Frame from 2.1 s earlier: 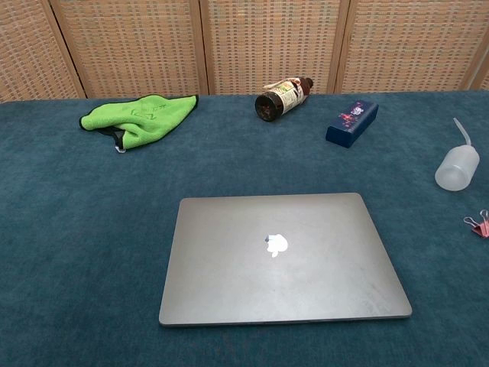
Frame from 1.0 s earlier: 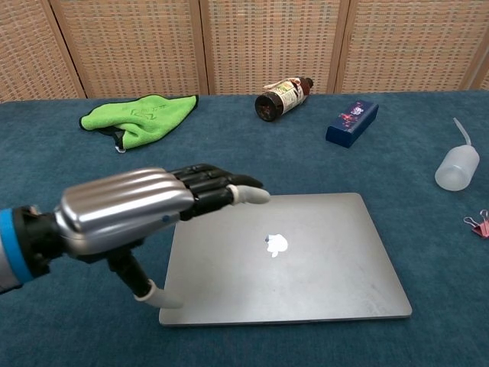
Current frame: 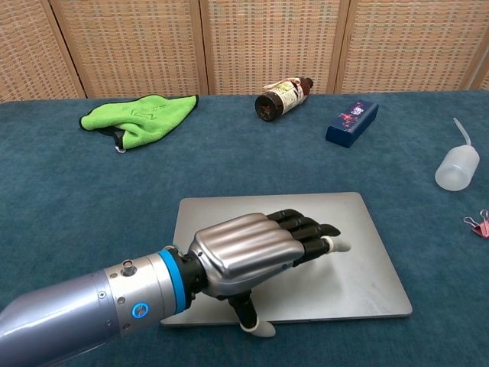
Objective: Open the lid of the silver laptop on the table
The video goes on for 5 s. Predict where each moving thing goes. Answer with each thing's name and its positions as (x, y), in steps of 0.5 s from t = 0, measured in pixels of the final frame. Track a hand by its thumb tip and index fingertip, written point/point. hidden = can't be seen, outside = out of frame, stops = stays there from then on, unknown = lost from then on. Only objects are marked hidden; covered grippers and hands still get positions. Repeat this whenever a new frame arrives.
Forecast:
silver laptop: (280, 258) (286, 244) (288, 226) (288, 213) (286, 209) (285, 208) (283, 206) (282, 205) (281, 206) (279, 205) (279, 199)
left robot hand: (274, 332)/(350, 247) (292, 303)/(352, 242) (287, 259)/(343, 198) (285, 220)/(338, 160) (283, 206)/(332, 150) (281, 203)/(328, 146) (279, 195)/(325, 139) (274, 186)/(320, 130) (273, 186)/(319, 130) (267, 178)/(308, 122) (259, 158)/(298, 102)
right robot hand: outside outside outside outside (478, 238)/(452, 242) (451, 234)/(403, 242) (442, 244)/(391, 253) (438, 243)/(389, 252) (425, 233)/(376, 241) (412, 246)/(364, 252) (410, 249)/(363, 254)

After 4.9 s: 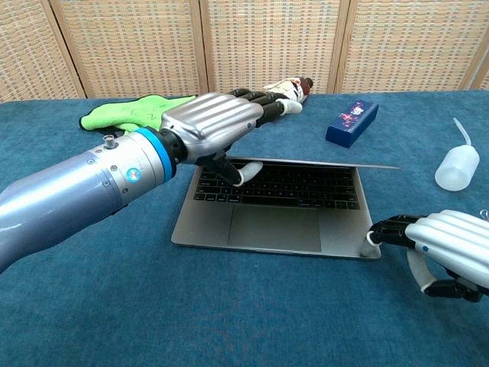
silver laptop: (279, 202) (281, 188) (281, 177) (282, 168) (283, 162) (283, 157) stops
left robot hand: (261, 164)/(301, 108) (249, 135)/(285, 80) (244, 115)/(277, 61) (238, 101)/(270, 45) (229, 94)/(258, 26) (229, 80)/(255, 15) (228, 65)/(253, 9) (228, 59)/(250, 9) (225, 55)/(248, 4) (183, 24)/(208, 0) outside
right robot hand: (411, 248)/(364, 254) (405, 250)/(360, 254) (400, 250)/(358, 255) (404, 248)/(362, 255) (408, 248)/(366, 255) (406, 246)/(364, 254) (405, 245)/(363, 253) (405, 245)/(364, 253) (410, 235)/(367, 242) (455, 179)/(400, 177) outside

